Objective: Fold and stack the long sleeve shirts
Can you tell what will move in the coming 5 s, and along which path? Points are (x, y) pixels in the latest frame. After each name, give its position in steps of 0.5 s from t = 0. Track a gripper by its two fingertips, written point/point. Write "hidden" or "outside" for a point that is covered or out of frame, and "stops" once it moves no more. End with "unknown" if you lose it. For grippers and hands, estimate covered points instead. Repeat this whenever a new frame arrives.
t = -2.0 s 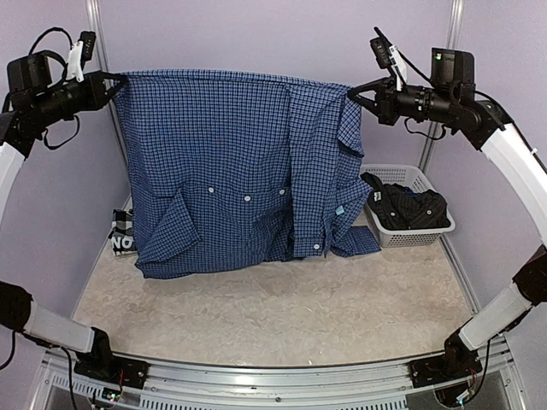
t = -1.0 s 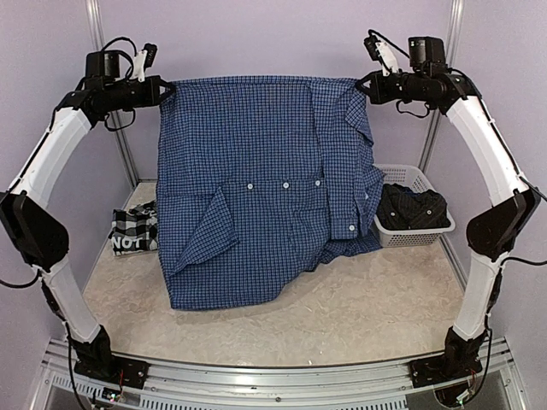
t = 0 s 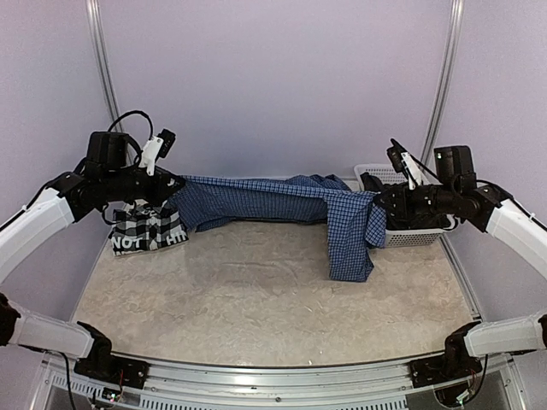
blue checked long sleeve shirt: (292, 208) (287, 231) (285, 240) (284, 241) (282, 240) (280, 240) (278, 239) (278, 240) (282, 245) (290, 247) (290, 253)
robot's left gripper: (183, 182)/(183, 182) (195, 238)/(195, 239) (204, 264)/(205, 264) (198, 257)/(199, 257) (203, 254)/(203, 254) (205, 254)/(205, 254) (205, 253)/(206, 253) (203, 248)/(204, 248) (206, 247)/(206, 247) (212, 246)/(213, 247) (196, 249)/(204, 268)
robot's right gripper: (376, 199)/(376, 199) (379, 242)/(380, 242) (373, 258)/(374, 258) (357, 231)/(364, 230) (345, 250)/(363, 243) (348, 284)/(364, 278) (347, 281)/(347, 281) (340, 276)/(340, 276) (339, 262)/(339, 262) (361, 286)/(361, 286) (380, 308)/(381, 308)

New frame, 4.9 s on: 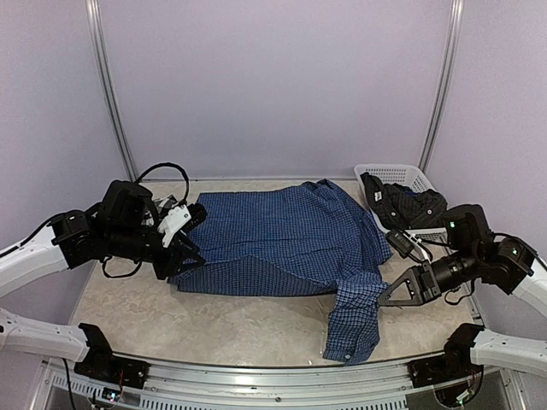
blue checked long sleeve shirt: (291, 252) (288, 258) (289, 271) (289, 273) (289, 273) (293, 271) (300, 268) (298, 269) (292, 282) (291, 286) (291, 287)
robot's left gripper: (199, 252)/(204, 262) (192, 237)/(205, 264) (198, 251)/(217, 273) (199, 270)/(217, 292) (198, 270)/(217, 292) (204, 261)/(224, 280) (209, 243)/(232, 259) (199, 235)/(227, 251) (201, 233)/(229, 247) (209, 260)/(234, 275) (205, 273)/(229, 289)
robot's right gripper: (378, 302)/(378, 302) (386, 316)/(387, 316) (381, 308)/(392, 307) (342, 283)/(358, 281) (328, 283)/(343, 280) (345, 269)/(360, 266) (320, 269)/(334, 261) (315, 300)/(328, 291) (300, 330)/(313, 320) (321, 289)/(338, 282) (327, 210)/(345, 208)

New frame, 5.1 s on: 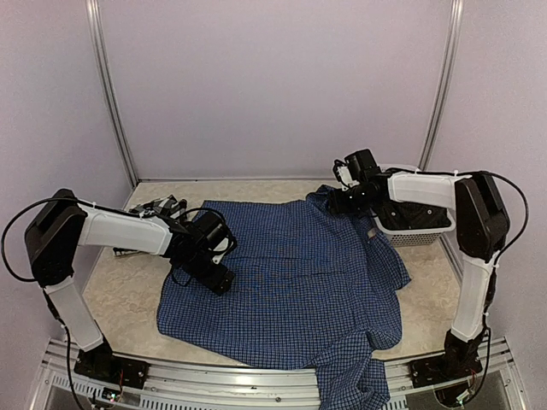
blue checked long sleeve shirt: (291, 287) (291, 286) (291, 285) (291, 285) (291, 285) (291, 285) (290, 283) (283, 275) (284, 269) (285, 266) (285, 262)
robot's left gripper: (205, 273)/(229, 289) (206, 274)/(229, 289) (206, 272)/(229, 288) (210, 240)/(238, 256) (211, 239)/(237, 260) (217, 247)/(241, 268) (215, 247)/(240, 269) (211, 237)/(236, 261) (216, 259)/(232, 288) (230, 281)/(244, 312) (218, 286)/(234, 311)
robot's right gripper: (327, 208)/(346, 205) (324, 206)/(339, 206) (328, 200)/(347, 198) (333, 186)/(357, 181) (345, 314)/(358, 299) (362, 389)/(377, 372) (346, 399)/(353, 389) (332, 282)/(332, 282) (345, 252)/(345, 252) (344, 240)/(344, 240) (343, 236)/(343, 236)

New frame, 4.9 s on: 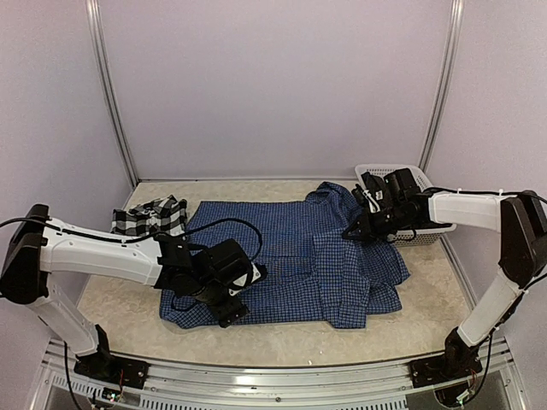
robot's left gripper: (226, 288)/(243, 315) (210, 287)/(225, 310) (211, 287)/(225, 309) (205, 285)/(217, 302) (205, 287)/(216, 304) (203, 284)/(214, 301) (207, 291)/(214, 302) (210, 299)/(211, 299) (207, 285)/(207, 285) (209, 269)/(209, 270) (210, 269)/(211, 269)
robot's right gripper: (344, 236)/(344, 236) (343, 235)/(343, 235) (342, 234)/(342, 235) (342, 236)/(342, 236) (341, 238)/(341, 238) (340, 241)/(340, 241) (339, 243)/(339, 243) (339, 243)/(339, 243) (349, 231)/(350, 231) (350, 218)/(350, 218) (348, 220)/(348, 220)

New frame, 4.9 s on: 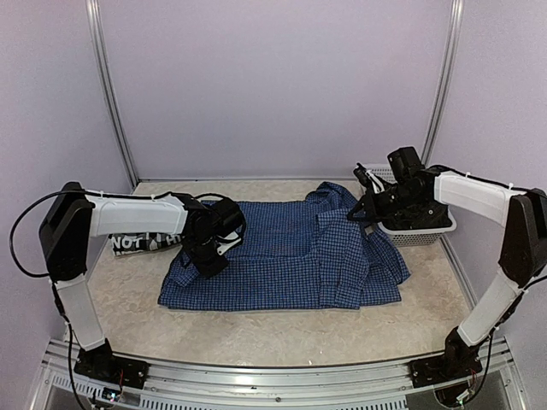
robot's left gripper: (209, 269)/(209, 269) (211, 273)/(211, 274) (210, 268)/(212, 271) (196, 258)/(206, 271) (203, 230)/(224, 251) (311, 267)/(327, 288) (343, 294)/(353, 319) (342, 296)/(346, 308) (345, 302)/(346, 307) (344, 302)/(344, 302) (329, 294)/(329, 295)
robot's right gripper: (349, 217)/(349, 217) (346, 224)/(347, 224) (346, 226)/(346, 226) (346, 226)/(346, 226) (345, 225)/(345, 225) (343, 225)/(344, 226) (342, 228)/(343, 228) (343, 232)/(343, 232) (342, 233)/(343, 233) (342, 234)/(342, 234) (339, 233)/(348, 235)

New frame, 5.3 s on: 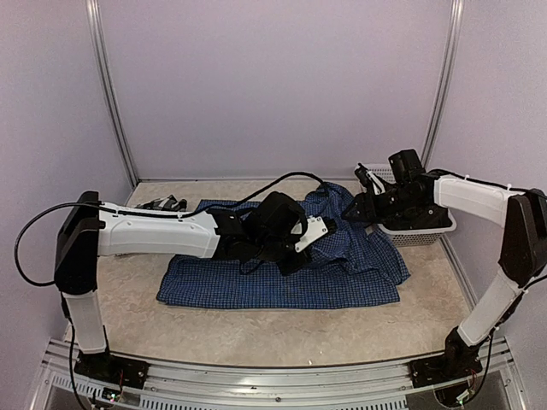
robot's left gripper: (309, 253)/(309, 253) (309, 187)/(309, 187) (305, 167)/(306, 167) (264, 185)/(264, 185) (240, 222)/(240, 222) (233, 253)/(233, 254) (249, 296)/(249, 309) (260, 271)/(272, 299) (229, 318)/(248, 325) (244, 323)/(257, 328) (252, 324)/(252, 324)
robot's right gripper: (342, 216)/(356, 218) (354, 234)/(368, 235) (359, 246)/(372, 246) (360, 253)/(373, 254) (359, 258)/(372, 258) (362, 268)/(370, 268) (368, 271)/(373, 271) (357, 256)/(364, 256) (352, 259)/(359, 258) (350, 258)/(356, 257) (348, 256)/(354, 255)

